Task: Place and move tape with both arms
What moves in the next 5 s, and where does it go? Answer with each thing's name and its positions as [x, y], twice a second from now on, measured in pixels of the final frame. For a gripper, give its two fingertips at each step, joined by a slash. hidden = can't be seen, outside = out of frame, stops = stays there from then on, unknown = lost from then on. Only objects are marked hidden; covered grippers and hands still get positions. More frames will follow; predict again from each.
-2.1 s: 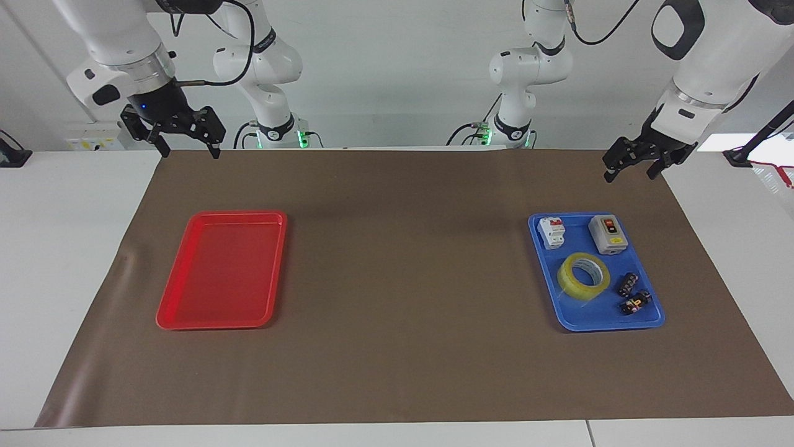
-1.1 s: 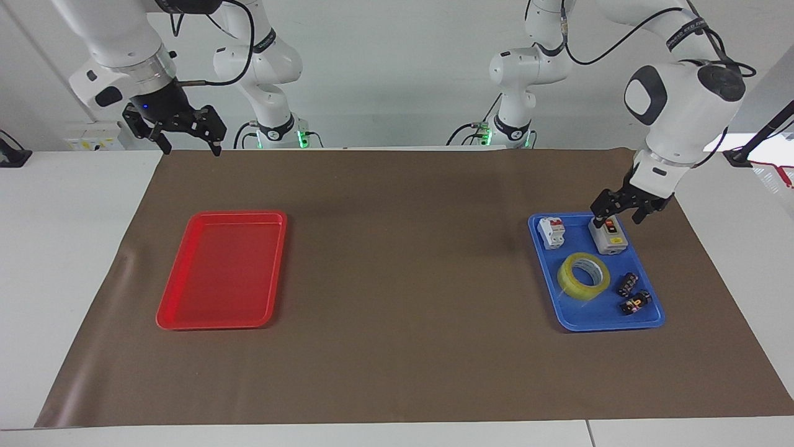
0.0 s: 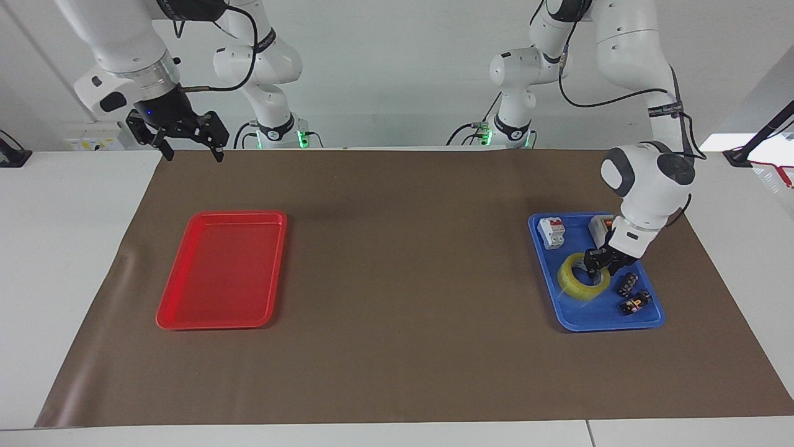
yellow tape roll: [583, 276] [579, 272] [539, 260] [453, 254] [414, 253] stops
robot's left gripper: [592, 275]/[612, 272] [602, 273]/[609, 272] [550, 259]/[557, 258] [461, 248]/[468, 246] [424, 251]/[431, 250] [418, 255]/[437, 250] [477, 241]/[511, 232] [561, 229]/[597, 222] [612, 191]/[651, 186] [609, 179]/[648, 174] [604, 175]/[643, 171]
robot's right gripper: [172, 157]/[219, 158] [172, 156]/[219, 158] [172, 156]/[219, 157] [172, 156]/[218, 157] [172, 156]/[218, 157] [172, 156]/[218, 157] [173, 156]/[219, 157] [226, 177]/[272, 175] [331, 210]/[371, 206] [366, 241]/[401, 236] [377, 261]/[409, 255]

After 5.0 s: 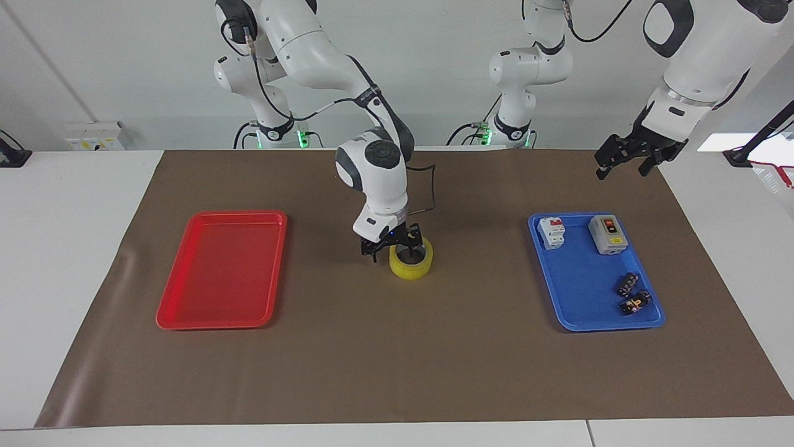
yellow tape roll: [411, 256] [411, 256] [405, 255] [356, 259] [252, 265] [227, 264] stops
robot's right gripper: [377, 261]/[409, 255] [378, 263]/[404, 259] [387, 263]/[395, 261] [327, 263]/[336, 263] [215, 273]/[225, 272] [207, 269]/[216, 269] [205, 267]/[213, 266] [207, 270]/[216, 269] [186, 271]/[218, 269] [167, 239]/[211, 242] [157, 165]/[203, 172]

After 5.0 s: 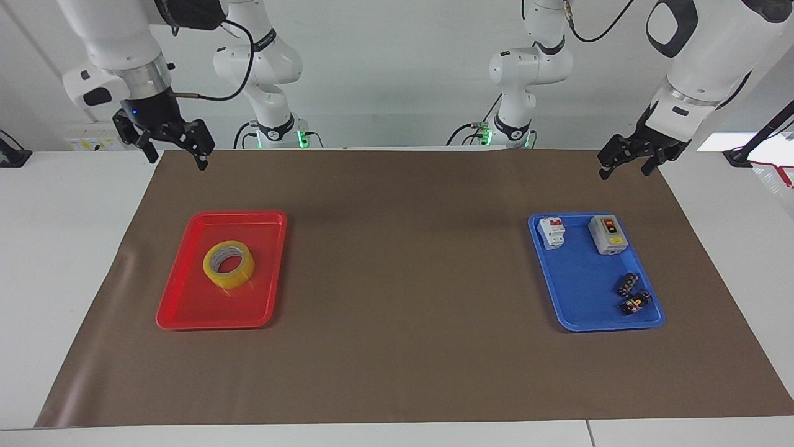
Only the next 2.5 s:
robot's right gripper: [156, 159]/[202, 166] [156, 147]/[202, 154] [156, 139]/[202, 145] stops

